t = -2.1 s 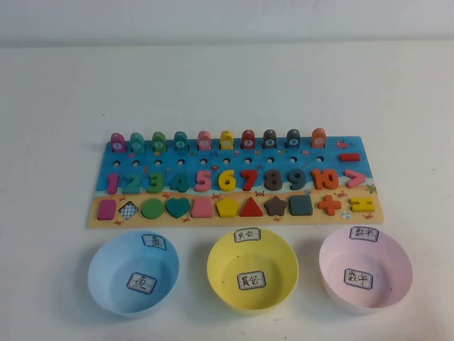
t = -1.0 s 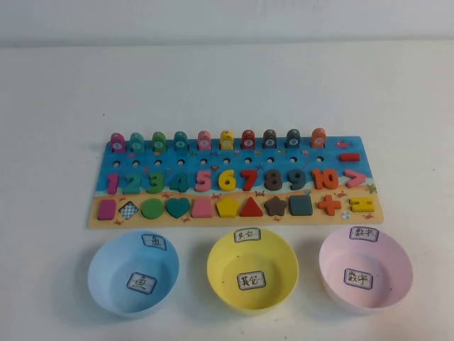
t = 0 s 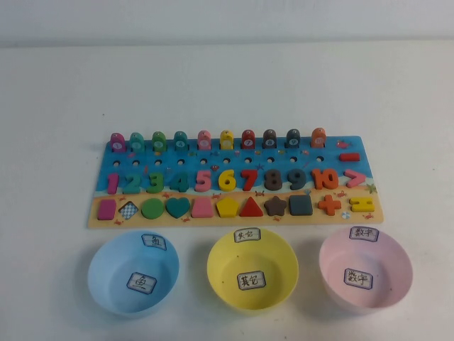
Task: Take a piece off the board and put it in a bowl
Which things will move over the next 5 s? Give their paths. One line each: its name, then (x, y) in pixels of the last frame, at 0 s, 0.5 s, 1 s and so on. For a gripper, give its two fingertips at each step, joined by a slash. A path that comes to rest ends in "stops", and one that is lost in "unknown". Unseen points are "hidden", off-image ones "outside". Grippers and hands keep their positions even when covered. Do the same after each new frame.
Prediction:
yellow equals sign piece: (362, 205) (362, 205) (362, 205) (362, 205) (362, 205) (362, 205) (362, 205) (362, 205) (363, 206) (365, 201) (366, 183)
robot's right gripper: outside (453, 135)/(453, 135) (398, 147)/(398, 147) (372, 183)/(377, 179) (367, 195)/(370, 180) (362, 203)/(360, 187) (364, 211)/(361, 196) (366, 210)/(363, 200) (366, 212)/(364, 201) (369, 211)/(366, 201) (372, 196)/(370, 184)

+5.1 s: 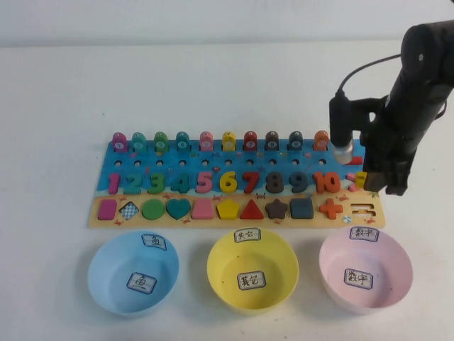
yellow equals sign piece: (367, 180) (360, 169) (275, 219) (257, 251) (249, 262) (242, 287) (240, 293) stops
robot's right gripper: (371, 186)/(370, 175) (365, 175)/(364, 163) (277, 227)/(273, 212) (264, 255)/(260, 241) (255, 267)/(251, 253) (247, 253)/(245, 232) (249, 176)/(249, 175) (329, 162)/(329, 162) outside outside outside

